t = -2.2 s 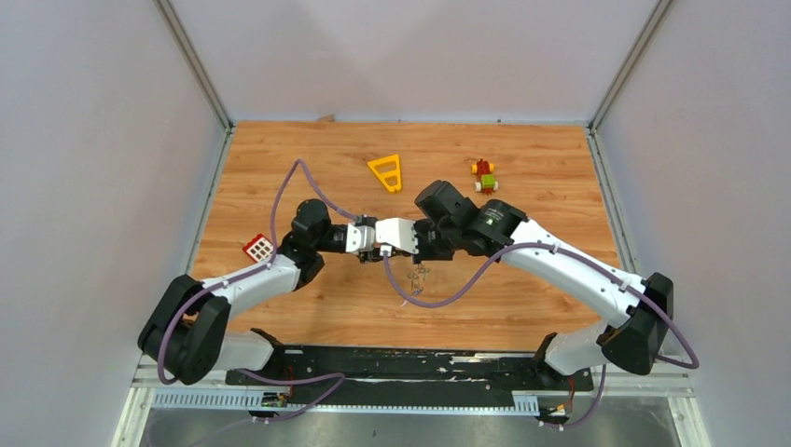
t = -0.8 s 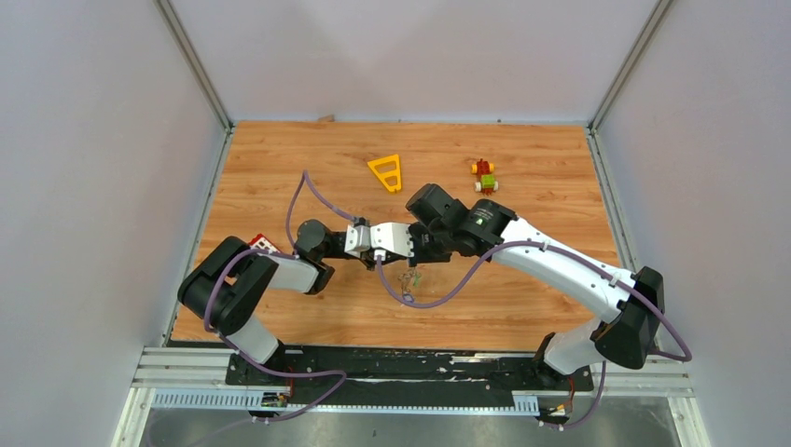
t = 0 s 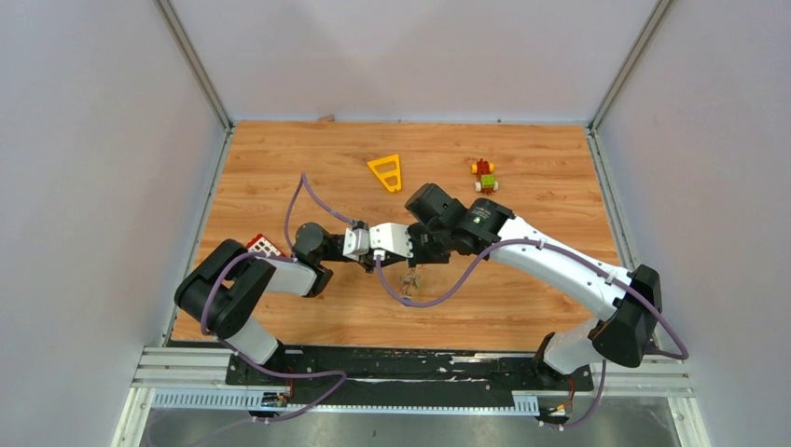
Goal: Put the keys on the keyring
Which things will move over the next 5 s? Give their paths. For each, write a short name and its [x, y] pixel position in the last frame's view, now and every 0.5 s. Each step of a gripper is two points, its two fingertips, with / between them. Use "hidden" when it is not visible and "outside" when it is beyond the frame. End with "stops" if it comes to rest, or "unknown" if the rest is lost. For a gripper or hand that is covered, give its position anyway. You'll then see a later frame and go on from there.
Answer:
large metal keyring with tagged keys: [412, 264] [414, 264] [416, 264] [419, 264] [418, 265] [417, 265] [416, 266] [415, 267] [416, 258] [416, 250] [417, 243]
left gripper: [409, 252]/[409, 256] [410, 253]/[410, 256] [412, 254]/[412, 256] [413, 254]/[413, 257] [417, 255]/[417, 257] [421, 256]/[421, 258] [419, 256]/[419, 259] [418, 255]/[418, 258] [418, 246]/[418, 248] [419, 236]/[419, 238] [419, 228]/[419, 230]
right gripper: [410, 256]/[410, 262] [412, 254]/[412, 260] [413, 253]/[413, 259] [414, 252]/[414, 257] [426, 248]/[425, 259] [436, 247]/[433, 263] [427, 253]/[426, 262] [419, 256]/[421, 261] [422, 251]/[423, 256] [425, 245]/[426, 251] [427, 241]/[429, 247]

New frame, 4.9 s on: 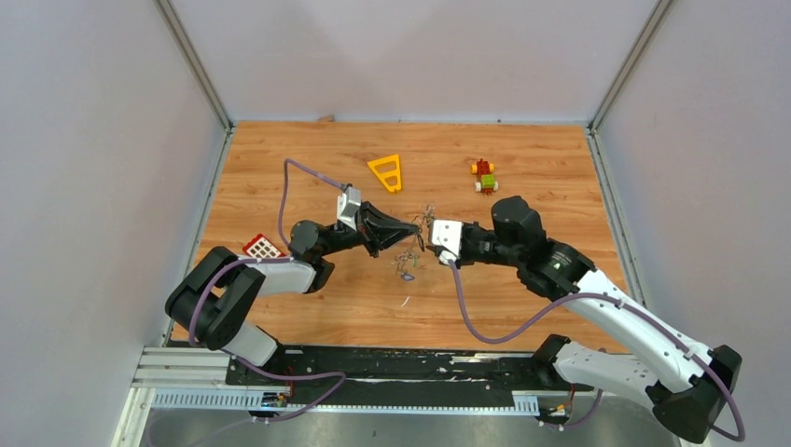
large metal keyring with tagged keys: [417, 242] [418, 248] [419, 254] [421, 258] stops
left gripper: [419, 227]/[419, 230] [420, 233]/[420, 235] [421, 238]/[421, 241] [422, 240]/[422, 245] [423, 238]/[423, 248] [424, 238]/[424, 251] [422, 244]/[422, 249] [419, 246]/[419, 252] [418, 247]/[417, 254] [418, 248]/[418, 253] [423, 246]/[423, 249]

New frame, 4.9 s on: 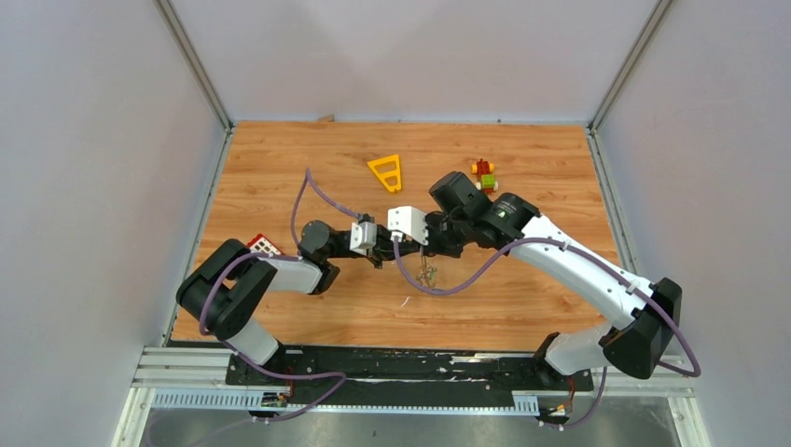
large metal keyring with tagged keys: [425, 257] [423, 259] [420, 260] [418, 261] [419, 261] [420, 261] [421, 261] [423, 260] [433, 259] [446, 258] [454, 259]
left gripper: [423, 246]/[423, 249] [425, 247]/[425, 250] [424, 248]/[424, 250] [423, 248]/[423, 251] [424, 249]/[424, 251] [425, 249]/[425, 252] [425, 248]/[425, 251] [426, 248]/[426, 251] [420, 238]/[420, 248] [410, 225]/[412, 245] [398, 213]/[402, 241]
right gripper: [424, 249]/[424, 253] [432, 240]/[434, 253] [428, 245]/[430, 254] [425, 251]/[425, 256] [427, 247]/[426, 262] [428, 244]/[427, 268] [426, 244]/[426, 269] [427, 252]/[427, 261] [435, 252]/[435, 256] [445, 249]/[445, 253] [452, 248]/[454, 253]

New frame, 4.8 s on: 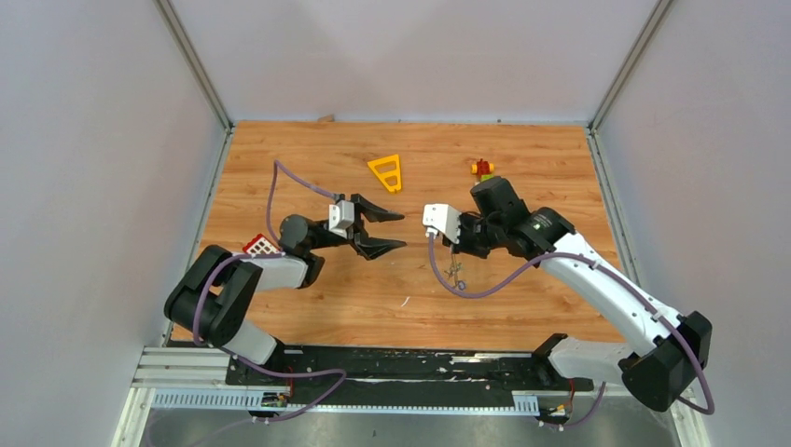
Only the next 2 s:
large metal keyring with tagged keys: [455, 257] [454, 265] [452, 273] stops
left gripper: [404, 216]/[407, 243] [385, 207]/[394, 237] [366, 199]/[380, 230] [346, 191]/[364, 219] [319, 186]/[332, 186]
right gripper: [451, 247]/[452, 251] [454, 250]/[458, 258] [456, 253]/[463, 265] [464, 247]/[473, 264] [497, 199]/[507, 231]

